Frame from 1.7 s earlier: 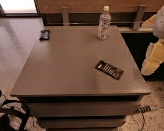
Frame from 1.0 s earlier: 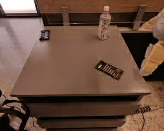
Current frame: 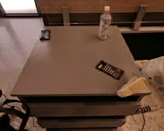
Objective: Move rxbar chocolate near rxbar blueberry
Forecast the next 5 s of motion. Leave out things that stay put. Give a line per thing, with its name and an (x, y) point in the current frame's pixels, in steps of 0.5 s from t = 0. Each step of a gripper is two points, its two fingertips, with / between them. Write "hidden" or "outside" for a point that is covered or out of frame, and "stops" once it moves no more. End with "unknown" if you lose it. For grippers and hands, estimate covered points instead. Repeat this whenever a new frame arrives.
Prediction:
robot gripper: (119, 94)/(135, 62) (115, 76)/(137, 51) (113, 69)/(137, 45) (112, 69)/(134, 42) (111, 69)/(131, 39) (111, 70)/(130, 40) (108, 75)/(127, 46) (105, 79)/(123, 51) (102, 82)/(120, 54) (100, 82)/(114, 58) (99, 81)/(110, 61)

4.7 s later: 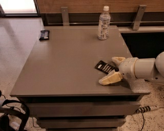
black rxbar chocolate bar: (109, 70) (109, 72) (108, 74) stops
robot gripper: (100, 82)/(112, 59) (99, 81)/(109, 62) (99, 79)/(106, 65) (99, 77)/(104, 67) (99, 76)/(104, 67) (99, 75)/(104, 67) stops

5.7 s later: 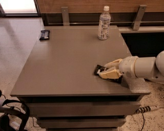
black rxbar chocolate bar: (108, 74) (108, 74) (108, 74) (110, 70) (114, 58) (113, 53) (106, 45) (103, 40) (97, 31) (90, 24) (81, 22)
robot gripper: (99, 74)/(104, 66) (99, 74)/(104, 66) (99, 74)/(104, 66) (100, 70)/(105, 62) (104, 59)/(109, 49) (103, 54)/(108, 44) (97, 48)/(102, 37) (94, 43)/(98, 32) (89, 33)/(92, 23) (82, 27)/(84, 16) (74, 25)/(76, 15)

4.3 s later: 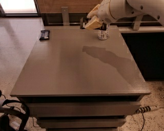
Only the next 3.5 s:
black rxbar chocolate bar: (93, 24) (84, 22) (75, 21) (68, 21) (64, 27) (62, 31) stops
robot gripper: (85, 27)/(87, 17) (77, 25)/(79, 15) (68, 24)/(70, 14) (62, 24)/(63, 15) (58, 30)/(59, 21) (55, 34)/(56, 26) stops

